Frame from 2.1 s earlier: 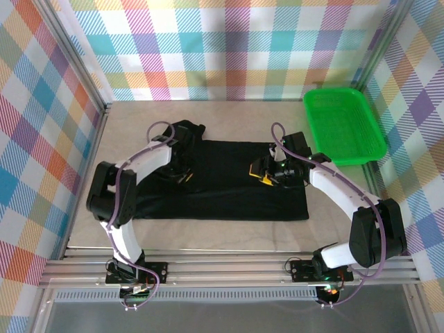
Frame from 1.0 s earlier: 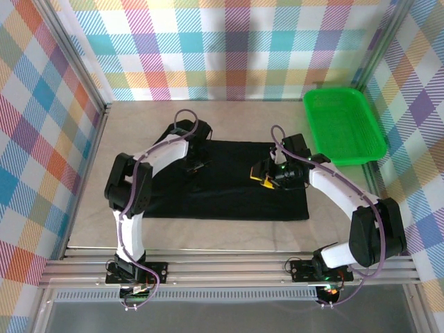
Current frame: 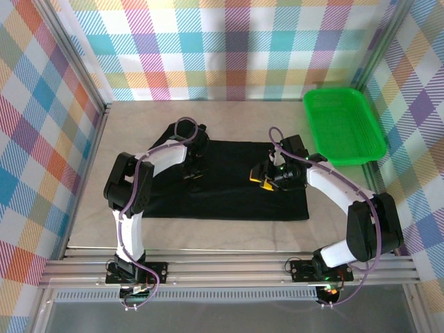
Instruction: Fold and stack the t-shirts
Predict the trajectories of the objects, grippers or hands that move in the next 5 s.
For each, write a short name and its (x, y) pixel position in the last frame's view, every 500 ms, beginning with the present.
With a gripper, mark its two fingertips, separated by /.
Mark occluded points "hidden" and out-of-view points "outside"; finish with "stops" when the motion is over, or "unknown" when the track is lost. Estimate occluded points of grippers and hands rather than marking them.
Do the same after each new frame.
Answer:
black t-shirt: (214, 176) (215, 175) (215, 175) (215, 175) (215, 175) (215, 175) (215, 175) (214, 175) (203, 181) (194, 188) (194, 188)
robot's left gripper: (197, 175)/(197, 175) (202, 172)/(202, 172) (183, 165)/(189, 163) (163, 160)/(168, 158) (167, 157)/(172, 157) (170, 152)/(170, 152) (160, 151)/(167, 150) (162, 187)/(164, 185) (147, 197)/(149, 195) (131, 191)/(136, 185) (144, 134)/(151, 125)
robot's right gripper: (251, 179)/(260, 184) (251, 181)/(259, 186) (254, 183)/(262, 189) (254, 187)/(263, 193) (250, 183)/(259, 189) (250, 182)/(258, 188) (253, 183)/(262, 188) (266, 193)/(273, 197) (255, 201)/(263, 204) (249, 193)/(260, 197) (260, 138)/(269, 144)

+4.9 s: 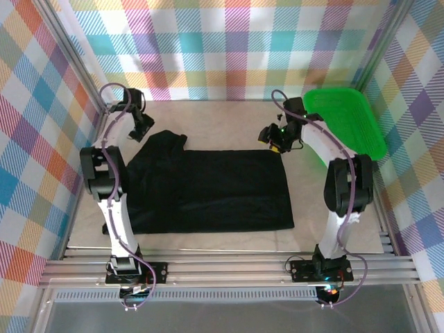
black t-shirt: (194, 188) (194, 188) (194, 188) (194, 188) (194, 187) (195, 187) (195, 188) (196, 191) (198, 196) (199, 202) (201, 205)
robot's left gripper: (140, 136)/(148, 127) (151, 126)/(159, 120) (158, 135)/(167, 131) (160, 135)/(160, 134) (155, 123)/(155, 123) (154, 132)/(155, 132) (149, 138)/(149, 138) (138, 165)/(139, 164) (131, 200)/(131, 200) (131, 203)/(131, 202) (133, 205)/(133, 205)
robot's right gripper: (260, 142)/(269, 147) (258, 134)/(267, 139) (257, 136)/(266, 141) (267, 138)/(274, 142) (274, 149)/(280, 152) (277, 150)/(277, 150) (277, 146)/(277, 146) (280, 156)/(280, 156) (286, 184)/(286, 184) (289, 189)/(289, 189) (289, 199)/(289, 199)

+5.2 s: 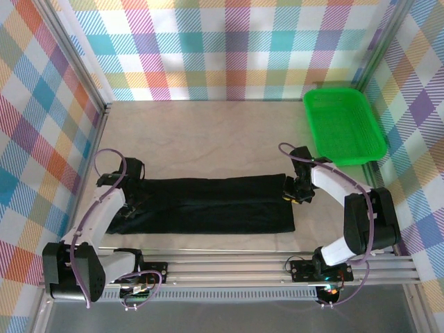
black t-shirt: (201, 205) (202, 205) (203, 205) (203, 205) (206, 203) (207, 202) (207, 200) (209, 198) (209, 197) (210, 192) (210, 186)
robot's left gripper: (134, 207)/(134, 206) (128, 188)/(137, 180) (116, 180)/(122, 173) (120, 178)/(123, 174) (123, 179)/(125, 175) (130, 182)/(134, 178) (128, 178)/(129, 178) (124, 180)/(127, 176) (125, 180)/(128, 175) (128, 177)/(128, 177) (124, 173)/(124, 173)
robot's right gripper: (288, 198)/(292, 199) (279, 182)/(286, 185) (275, 183)/(281, 187) (275, 182)/(282, 185) (277, 178)/(284, 181) (278, 177)/(284, 180) (280, 174)/(286, 177) (280, 172)/(286, 175) (280, 171)/(286, 174) (280, 170)/(286, 173) (282, 166)/(288, 169)

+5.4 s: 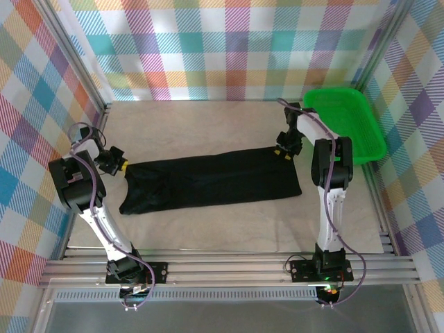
robot's left gripper: (125, 165)/(125, 165) (124, 157)/(131, 147) (170, 168)/(178, 165) (176, 176)/(177, 175) (188, 198)/(189, 198) (163, 198)/(174, 189) (154, 204)/(164, 195) (156, 220)/(160, 216) (147, 204)/(154, 197) (153, 216)/(160, 209) (163, 214)/(164, 214)
robot's right gripper: (280, 154)/(286, 157) (277, 136)/(287, 142) (252, 146)/(262, 150) (253, 147)/(264, 151) (254, 154)/(264, 159) (254, 159)/(264, 164) (256, 156)/(265, 162) (265, 167)/(274, 172) stops

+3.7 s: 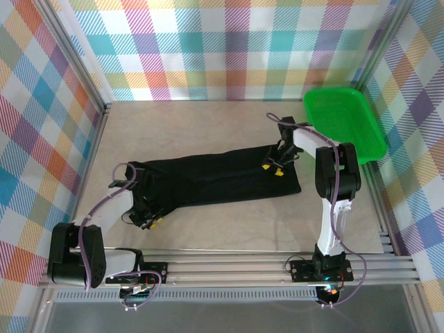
black t-shirt: (208, 182) (208, 182) (208, 182) (208, 182) (210, 180) (210, 180) (210, 180) (210, 180) (217, 176) (225, 172) (224, 170)
robot's left gripper: (154, 224)/(158, 221) (150, 206)/(158, 198) (158, 215)/(161, 212) (161, 216)/(161, 215) (152, 201)/(152, 201) (140, 199)/(140, 199) (135, 202)/(140, 200) (136, 185)/(140, 181) (156, 183)/(159, 181) (186, 133)/(189, 130) (214, 117)/(218, 111)
robot's right gripper: (266, 168)/(275, 173) (266, 167)/(275, 172) (266, 168)/(275, 172) (266, 168)/(275, 172) (266, 168)/(275, 172) (266, 168)/(275, 172) (266, 168)/(275, 172) (266, 155)/(275, 160) (271, 161)/(280, 164) (259, 209)/(269, 213) (223, 209)/(234, 215)

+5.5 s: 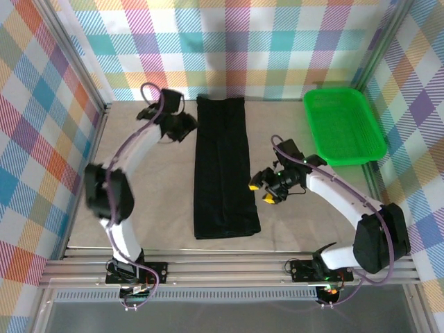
black t-shirt: (224, 170) (224, 170) (223, 170) (223, 170) (223, 164) (223, 150) (223, 145) (222, 144) (221, 143) (221, 143) (221, 150)
robot's left gripper: (188, 134)/(196, 128) (183, 237)/(193, 231) (192, 234)/(199, 230) (197, 231)/(197, 231) (197, 226)/(198, 226) (195, 172)/(195, 172) (196, 152)/(196, 152) (188, 153)/(195, 145) (189, 188)/(195, 177) (195, 183)/(196, 180) (192, 178)/(192, 178)
robot's right gripper: (251, 189)/(262, 198) (251, 225)/(262, 228) (251, 229)/(259, 230) (245, 227)/(245, 227) (248, 228)/(248, 229) (243, 166)/(244, 166) (243, 151)/(243, 151) (240, 143)/(251, 151) (250, 176)/(257, 183) (244, 178)/(248, 182) (248, 176)/(248, 176)

